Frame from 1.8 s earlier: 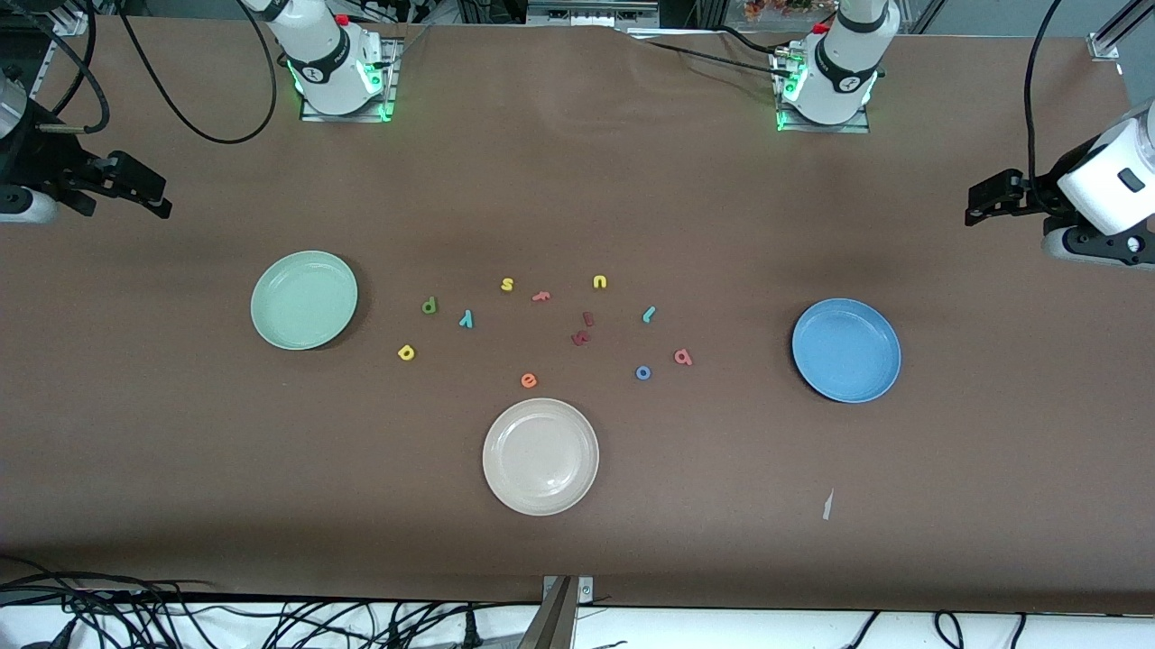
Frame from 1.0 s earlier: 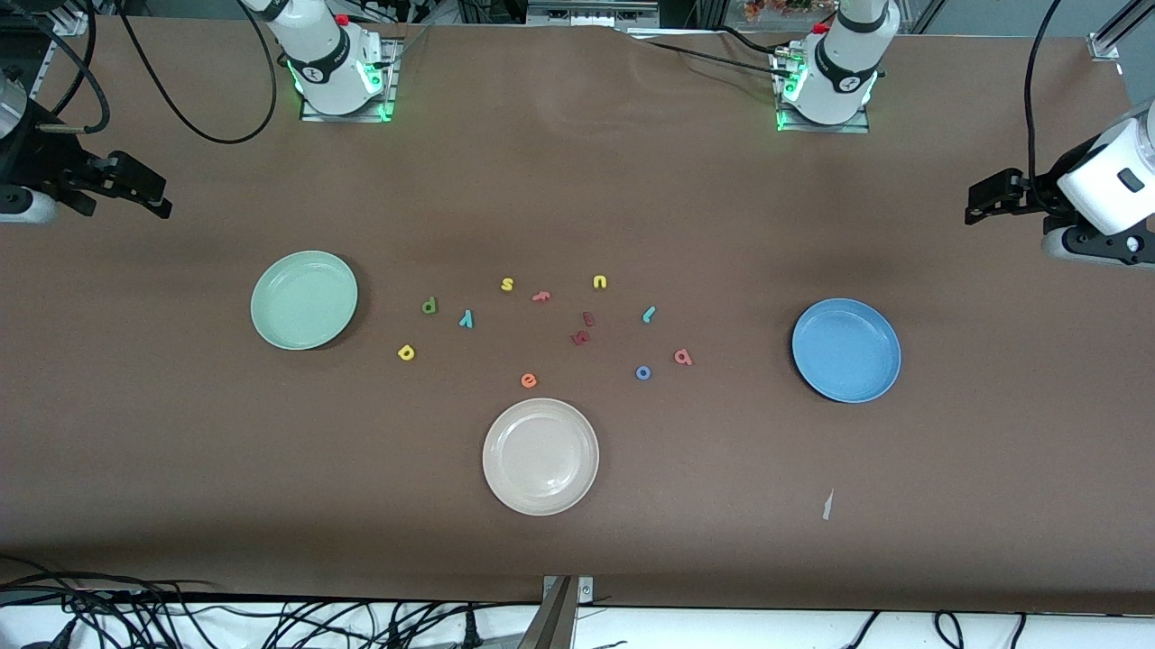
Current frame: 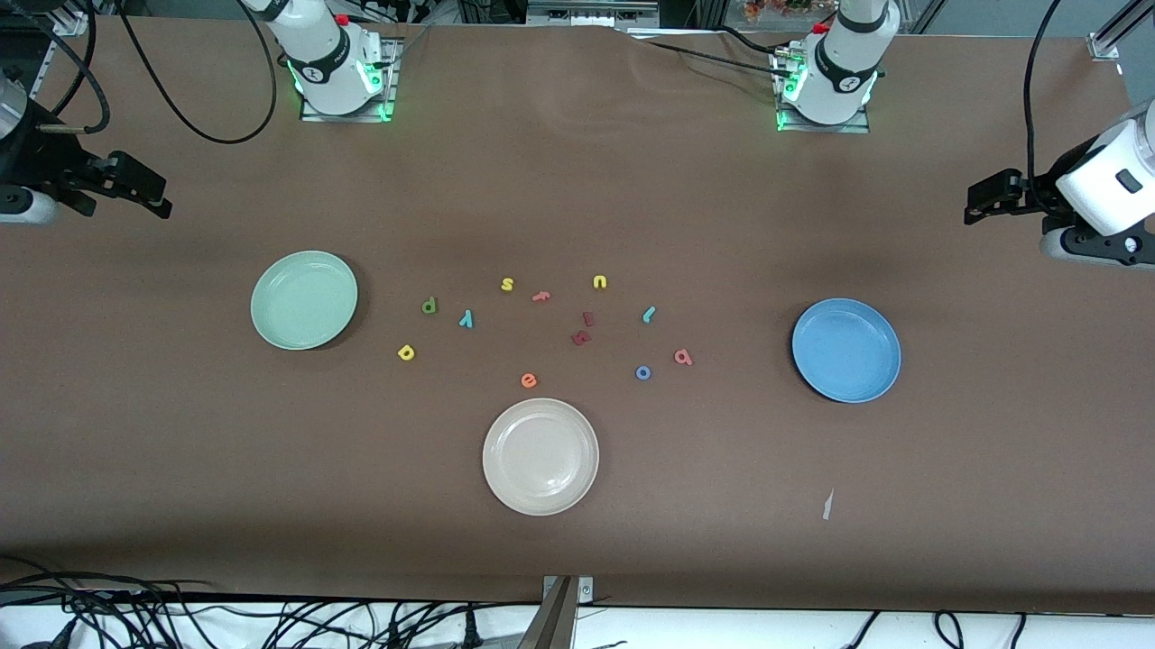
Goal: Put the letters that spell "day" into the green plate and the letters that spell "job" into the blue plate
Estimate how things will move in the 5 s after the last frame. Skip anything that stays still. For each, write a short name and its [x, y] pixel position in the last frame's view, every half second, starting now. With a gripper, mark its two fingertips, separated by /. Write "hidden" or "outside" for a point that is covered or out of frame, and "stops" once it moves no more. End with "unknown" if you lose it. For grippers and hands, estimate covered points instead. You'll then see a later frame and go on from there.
robot's left gripper: [965, 221]/[1036, 231] [965, 221]/[1035, 231] [965, 221]/[1036, 231] [965, 221]/[1036, 231] [965, 221]/[1036, 231] [966, 221]/[1036, 231] [966, 222]/[1036, 231] [966, 222]/[1036, 231] [964, 223]/[1035, 232] [964, 224]/[1034, 233] [937, 221]/[1001, 234]

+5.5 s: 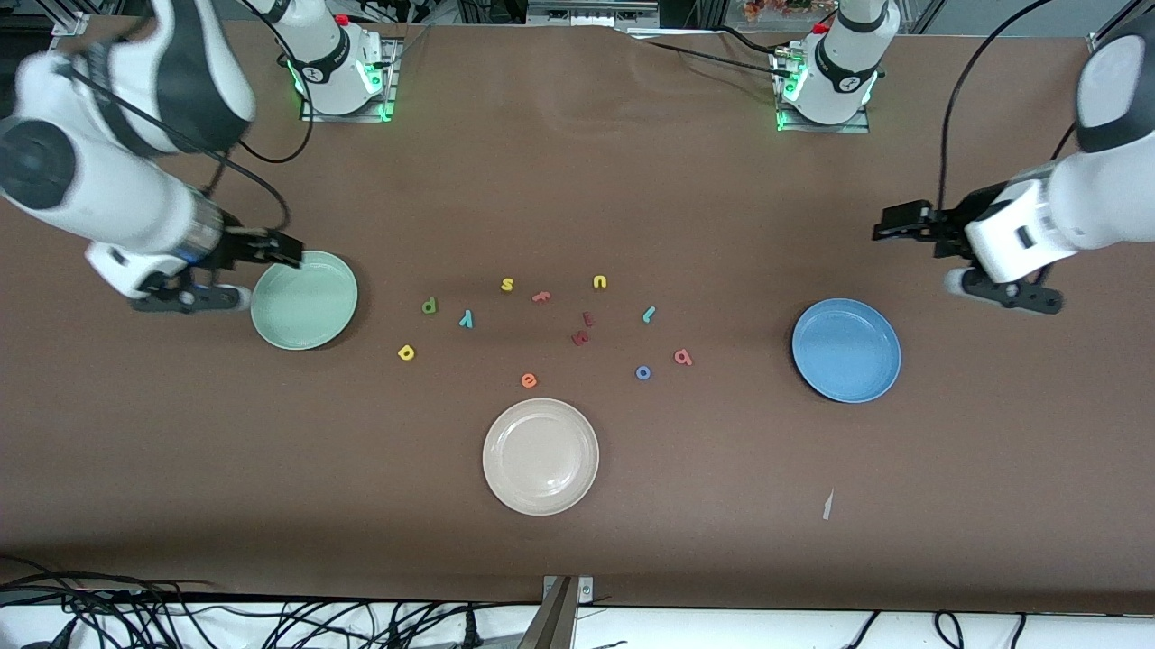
yellow letter a: [406, 353] [406, 353] [406, 353] [406, 353] hidden hidden hidden hidden hidden [319, 290] [319, 290]
robot's left gripper: [877, 237]/[933, 252] [759, 270]/[811, 294] [682, 287]/[726, 318] [643, 283]/[681, 314] [636, 300]/[673, 329] [627, 299]/[662, 327] [631, 302]/[660, 324] [640, 312]/[656, 324] [644, 316]/[650, 320] [666, 320]/[672, 323] [758, 329]/[766, 331]
robot's right gripper: [231, 263]/[291, 261] [336, 316]/[388, 323] [369, 331]/[407, 347] [392, 344]/[421, 361] [401, 353]/[413, 360] [378, 335]/[391, 341] [309, 298]/[322, 301] [296, 289]/[326, 296] [338, 281]/[383, 296] [391, 294]/[437, 301] [406, 304]/[440, 309]

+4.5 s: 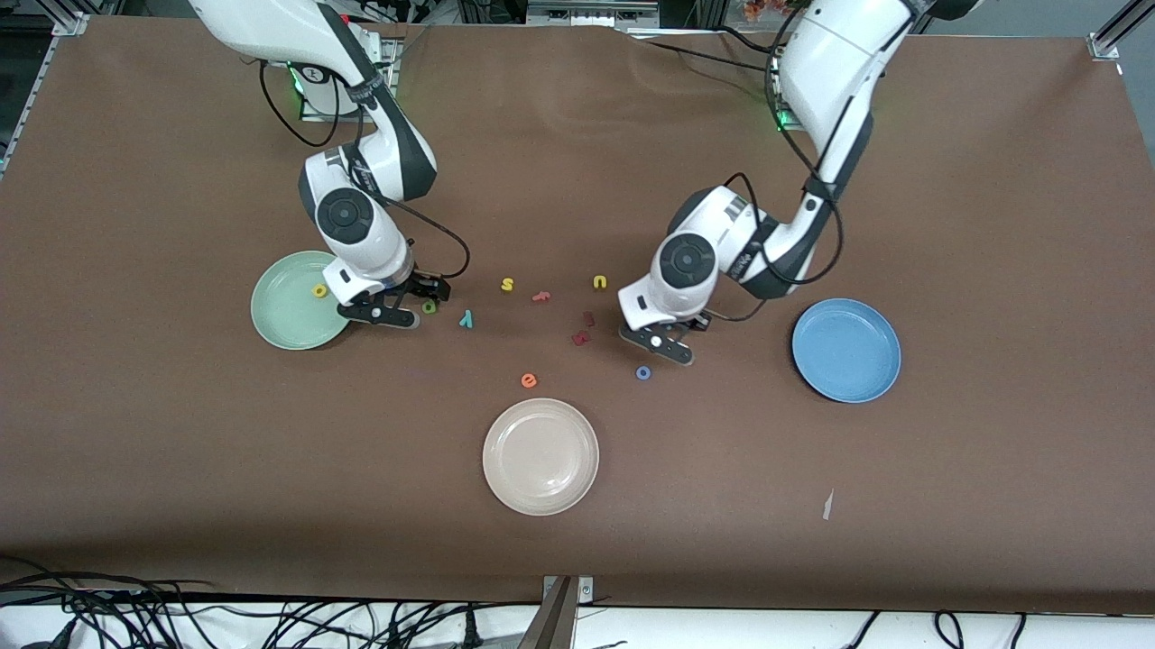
green letter d: [430, 306] hidden hidden hidden hidden [336, 310] stops
robot's left gripper: [662, 319]/[668, 322] [749, 328]/[756, 330] [823, 335]/[830, 337] [827, 336]/[848, 342] [777, 352]/[825, 356] [700, 371]/[745, 358] [648, 361]/[688, 345] [655, 361]/[689, 346] [664, 359]/[683, 351] [669, 359]/[682, 354] [737, 364]/[751, 363]
robot's right gripper: [390, 293]/[435, 300] [406, 304]/[439, 308] [415, 309]/[438, 311] [398, 311]/[412, 311] [317, 308]/[332, 306] [317, 307]/[344, 303] [339, 305]/[388, 303] [432, 302]/[479, 303] [446, 312]/[476, 314] [449, 319]/[474, 321] [452, 326]/[464, 327]

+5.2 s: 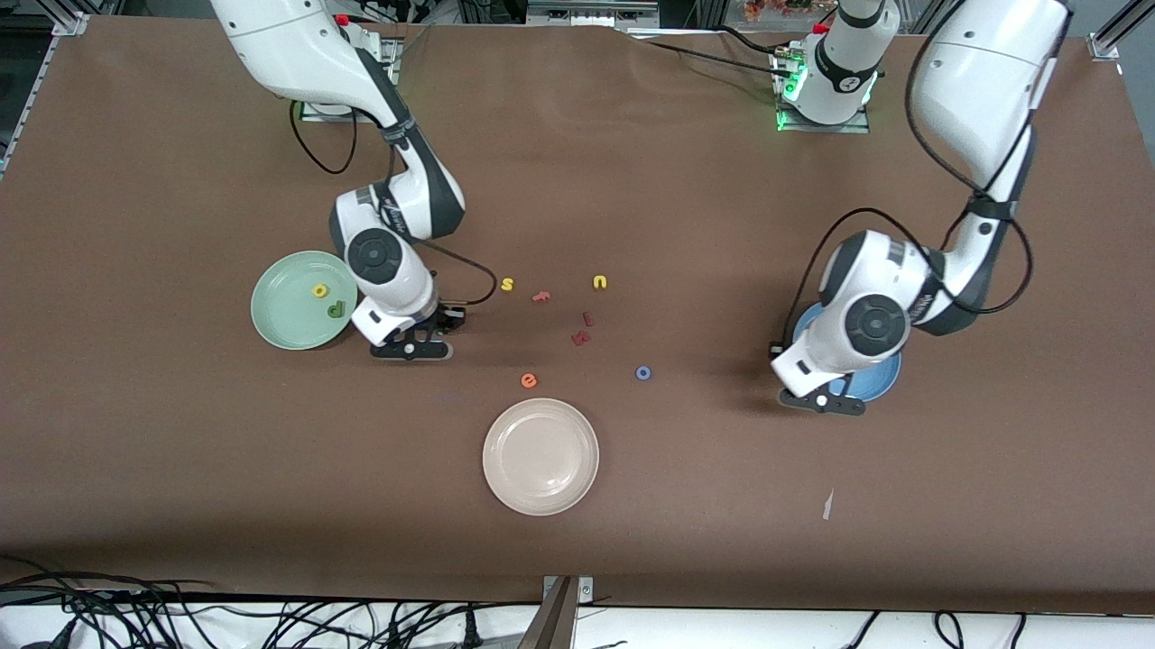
robot's left gripper: [784, 362]/[799, 364] [818, 347]/[841, 357] [756, 359]/[804, 373] [668, 358]/[717, 361] [624, 361]/[670, 356] [620, 374]/[662, 368] [621, 374]/[653, 369] [627, 373]/[642, 371] [642, 380]/[657, 379] [755, 371]/[770, 374] [820, 341]/[834, 346]
robot's right gripper: [430, 330]/[442, 330] [310, 314]/[324, 311] [284, 304]/[297, 301] [264, 307]/[306, 298] [230, 287]/[284, 272] [168, 259]/[232, 243] [138, 242]/[205, 226] [101, 233]/[173, 221] [65, 212]/[139, 206] [101, 203]/[174, 199] [94, 202]/[167, 200]

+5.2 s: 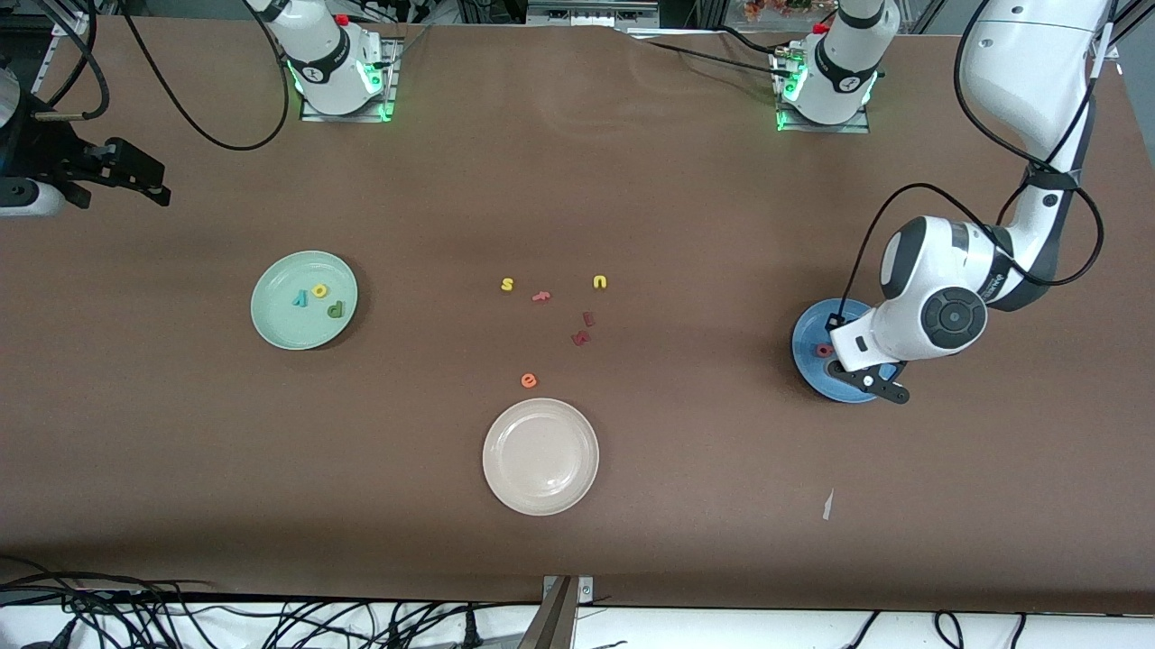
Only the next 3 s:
robot's left gripper: [836, 340]/[850, 346] [853, 338]/[894, 358] [894, 333]/[951, 349] [954, 292]/[1021, 301] [957, 229]/[1029, 235] stops

